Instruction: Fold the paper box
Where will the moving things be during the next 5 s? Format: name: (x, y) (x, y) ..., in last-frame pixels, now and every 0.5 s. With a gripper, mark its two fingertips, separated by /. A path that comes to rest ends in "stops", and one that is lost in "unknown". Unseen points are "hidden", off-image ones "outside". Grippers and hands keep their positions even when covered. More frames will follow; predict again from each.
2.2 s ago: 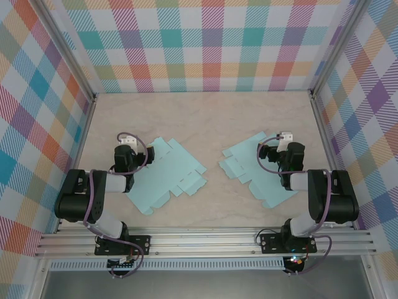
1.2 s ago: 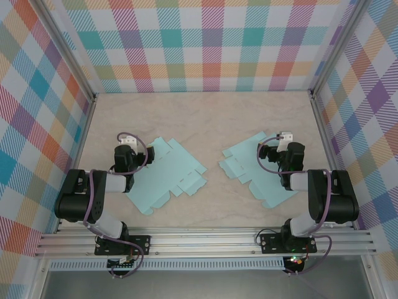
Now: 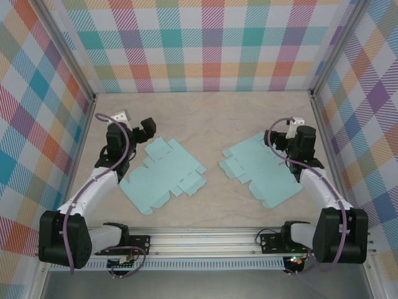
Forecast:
light blue paper box blank: (262, 169) (262, 169) (262, 169) (262, 169) (262, 169) (261, 170) (255, 168) (233, 145) (237, 146) (236, 143) (234, 141)
robot's left gripper: (130, 127)/(149, 120) (171, 138)/(190, 128) (198, 157)/(218, 151) (211, 172)/(230, 165) (218, 174)/(233, 168) (223, 168)/(231, 166) (223, 152)/(223, 152) (206, 125)/(206, 125) (211, 125)/(211, 125) (208, 122)/(208, 122) (209, 120)/(209, 120)
robot's right gripper: (269, 131)/(291, 133) (269, 129)/(290, 135) (273, 133)/(294, 141) (276, 134)/(297, 141) (276, 133)/(298, 140) (275, 135)/(297, 142) (271, 133)/(292, 141) (262, 126)/(280, 135) (259, 132)/(274, 142) (261, 130)/(269, 137) (261, 129)/(266, 133)

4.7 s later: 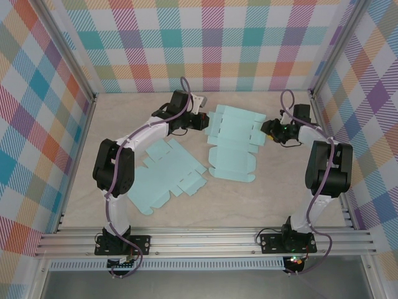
light blue paper box blank: (234, 141) (234, 141) (234, 141) (234, 144) (233, 148) (229, 140) (227, 135) (226, 131) (228, 124) (228, 118) (228, 114)
robot's left gripper: (208, 121)/(208, 121) (210, 123)/(210, 123) (208, 122)/(208, 122) (207, 124)/(207, 124) (206, 127)/(206, 127) (202, 120)/(202, 120) (198, 117)/(198, 117) (198, 116)/(198, 116) (197, 111)/(197, 111) (197, 110)/(197, 110) (181, 88)/(197, 100)
robot's right gripper: (260, 129)/(265, 133) (261, 130)/(268, 134) (260, 129)/(269, 135) (257, 132)/(265, 137) (256, 128)/(267, 134) (256, 127)/(268, 131) (255, 125)/(265, 128) (255, 113)/(262, 114) (255, 113)/(258, 114) (258, 113)/(259, 113) (257, 121)/(258, 121)

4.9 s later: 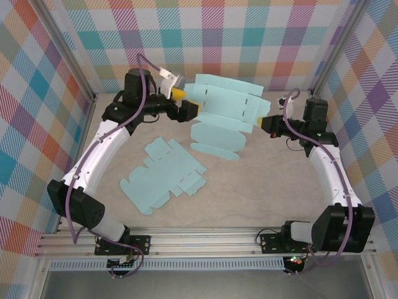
light blue paper box blank: (223, 114) (248, 112) (220, 114) (220, 115) (216, 115) (217, 119) (218, 124) (221, 131) (229, 141) (232, 137) (235, 137)
robot's left gripper: (185, 94)/(199, 106) (166, 46)/(184, 65) (185, 52)/(193, 75) (192, 55)/(195, 81) (200, 61)/(201, 85) (203, 72)/(203, 88) (204, 82)/(204, 83) (202, 98)/(202, 98) (209, 106)/(209, 106) (208, 110)/(208, 110) (213, 115)/(213, 115)
robot's right gripper: (259, 120)/(259, 120) (253, 121)/(253, 121) (248, 123)/(248, 122) (243, 125)/(243, 125) (240, 124)/(240, 124) (239, 125)/(239, 125) (237, 126)/(237, 125) (244, 131)/(245, 131) (251, 136)/(256, 136) (258, 127)/(268, 129) (263, 106)/(272, 112)

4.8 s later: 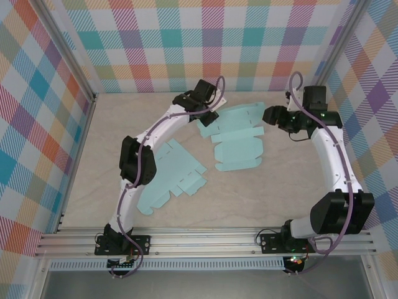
light blue paper box blank: (234, 135) (236, 140) (237, 145) (236, 145) (233, 145) (230, 145) (228, 140) stops
robot's left gripper: (211, 114)/(211, 114) (209, 122)/(209, 122) (219, 122)/(219, 122) (218, 120)/(218, 120) (217, 120)/(217, 120) (208, 122)/(208, 122) stops
robot's right gripper: (264, 117)/(274, 122) (259, 103)/(266, 110) (256, 105)/(265, 112) (248, 114)/(257, 121) (245, 119)/(250, 123) (252, 119)/(260, 127) (257, 140)/(265, 147) (253, 129)/(260, 136) (248, 128)/(252, 133) (240, 127)/(243, 131) (242, 130)/(246, 135)

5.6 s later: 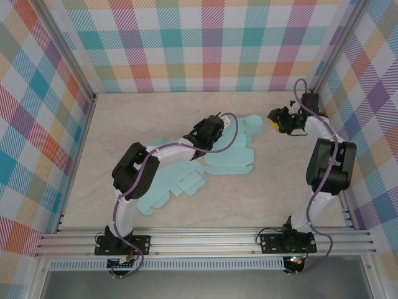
light blue paper box blank: (228, 143) (226, 143) (224, 143) (222, 143) (220, 143) (220, 144) (218, 145) (217, 145) (218, 144) (221, 143) (224, 143)
light blue paper box blank: (164, 176) (160, 176) (156, 177) stops
robot's right gripper: (267, 118)/(271, 124) (262, 109)/(265, 115) (253, 120)/(256, 125) (251, 125)/(254, 130) (251, 130)/(255, 135) (250, 133)/(254, 138) (243, 133)/(248, 138) (240, 135)/(246, 139) (240, 135)/(245, 140) (238, 131)/(244, 134) (240, 126)/(248, 129)

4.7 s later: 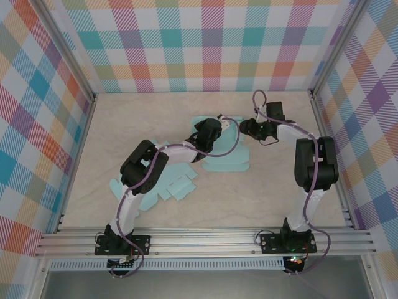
light blue paper box blank: (222, 143) (226, 143) (226, 143) (228, 144) (223, 162) (223, 165) (223, 166) (222, 168) (224, 170) stops
robot's left gripper: (209, 121)/(209, 121) (209, 122)/(209, 122) (211, 120)/(211, 120) (212, 121)/(212, 121) (208, 137)/(208, 137) (210, 141)/(210, 141) (208, 145)/(208, 145) (209, 146)/(210, 146) (210, 148)/(210, 148) stops
robot's right gripper: (239, 129)/(245, 132) (239, 126)/(247, 128) (239, 131)/(248, 133) (241, 135)/(250, 138) (246, 149)/(255, 152) (249, 157)/(257, 159) (256, 165)/(263, 168) (257, 168)/(265, 172) (250, 164)/(259, 167) (247, 161)/(256, 164) (243, 161)/(252, 163)

